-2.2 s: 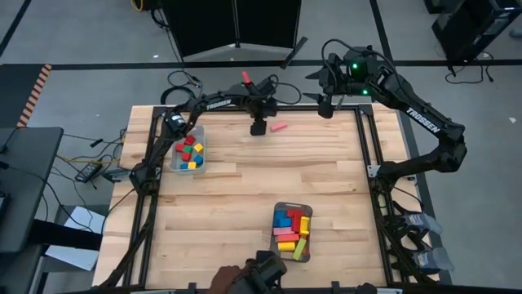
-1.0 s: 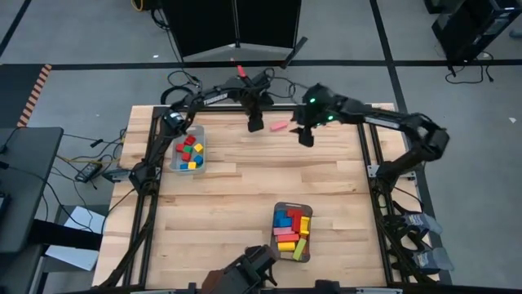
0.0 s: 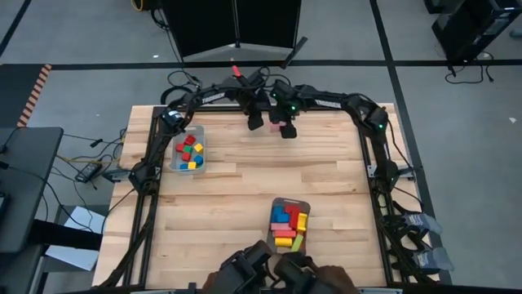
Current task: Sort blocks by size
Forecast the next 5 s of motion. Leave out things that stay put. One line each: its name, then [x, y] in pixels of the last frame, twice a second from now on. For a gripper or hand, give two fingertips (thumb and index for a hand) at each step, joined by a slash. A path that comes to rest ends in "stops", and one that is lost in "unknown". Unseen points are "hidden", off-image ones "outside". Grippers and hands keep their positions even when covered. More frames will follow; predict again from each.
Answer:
hand on the right: [299, 283]/[308, 268] [312, 282]/[321, 265] [328, 280]/[336, 262] [319, 278]/[325, 260] [310, 282]/[316, 265] [301, 286]/[308, 271] [296, 286]/[304, 271] [293, 285]/[300, 271] [292, 286]/[299, 272] [296, 288]/[304, 275] [299, 290]/[308, 278]
robot's left gripper: [262, 123]/[263, 123] [260, 122]/[261, 122] [261, 116]/[261, 116] [260, 117]/[261, 117] [260, 117]/[260, 118] [259, 119]/[259, 119] [254, 117]/[254, 117] stops
robot's right gripper: [279, 132]/[278, 120] [283, 132]/[281, 120] [295, 124]/[295, 112] [294, 126]/[292, 114] [291, 133]/[288, 121] [284, 135]/[281, 123] [273, 144]/[271, 133] [272, 140]/[271, 128] [268, 132]/[268, 120] [273, 129]/[275, 117] [278, 134]/[279, 125]

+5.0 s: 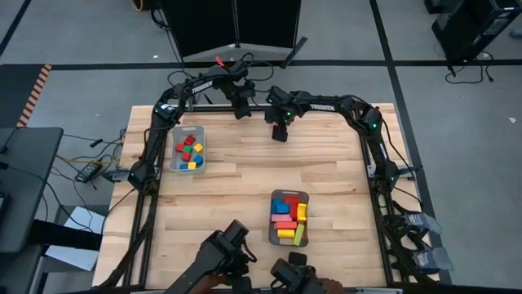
pink rectangular block: hidden hidden [294, 180] hidden hidden [293, 198] stops
robot's left gripper: [251, 116]/[251, 117] [252, 116]/[252, 116] [257, 102]/[257, 102] [237, 99]/[237, 100] [205, 144]/[205, 145] [210, 163]/[210, 163] [210, 168]/[210, 168] [205, 171]/[205, 172] [205, 179]/[205, 179] stops
robot's right gripper: [278, 134]/[279, 125] [278, 132]/[279, 128] [284, 164]/[283, 159] [289, 213]/[288, 203] [281, 218]/[280, 213] [301, 195]/[301, 195] [314, 186]/[314, 186] [326, 177]/[326, 177] [324, 181]/[324, 179] stops

